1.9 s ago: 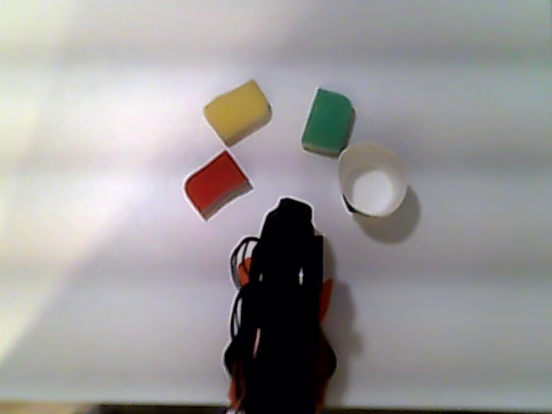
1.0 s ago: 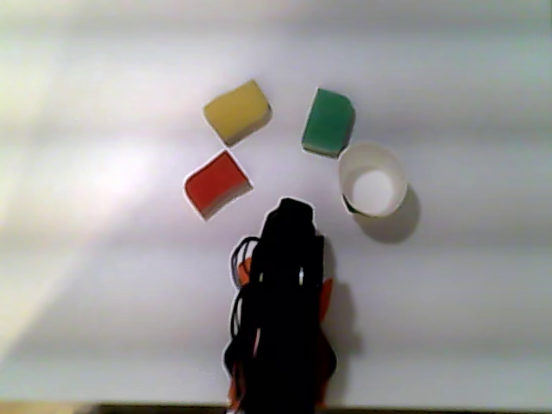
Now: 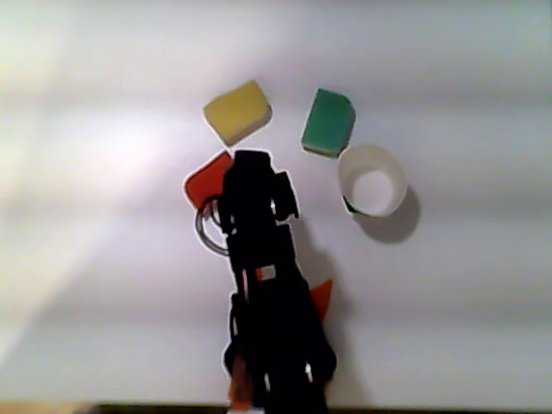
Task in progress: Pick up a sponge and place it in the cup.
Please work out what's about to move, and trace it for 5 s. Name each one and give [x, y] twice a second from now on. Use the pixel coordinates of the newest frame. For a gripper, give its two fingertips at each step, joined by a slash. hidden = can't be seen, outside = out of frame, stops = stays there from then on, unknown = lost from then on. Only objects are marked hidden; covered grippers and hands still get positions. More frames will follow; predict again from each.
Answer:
red sponge: [217, 185] hidden hidden [217, 185] [214, 184] [212, 166] [220, 129] [283, 126] [347, 139] [373, 145] [375, 160]
black robot gripper: [249, 166]/[250, 174] [229, 158]/[238, 182] [209, 149]/[226, 190] [207, 154]/[224, 196] [211, 170]/[220, 193] [211, 158]/[216, 171] [220, 119]/[223, 133] [282, 116]/[282, 130] [345, 130]/[342, 144] [372, 138]/[367, 151] [377, 144]/[368, 168]

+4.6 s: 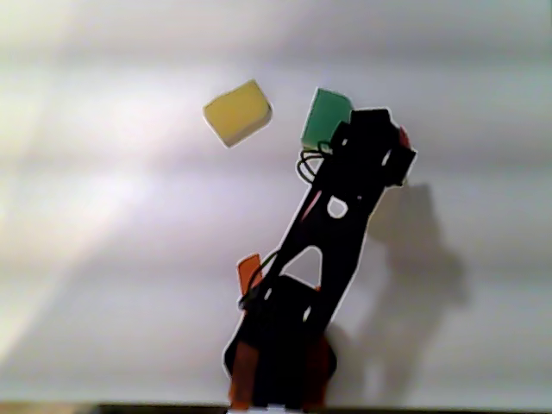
red sponge: [376, 146] [375, 163] [374, 181] stops
black robot gripper: [375, 139]/[370, 152] [378, 146]/[368, 173] [380, 152]/[365, 193] [351, 158]/[340, 191] [314, 164]/[308, 182] [284, 172]/[283, 179] [283, 189]/[282, 196] [282, 207]/[282, 213] stops

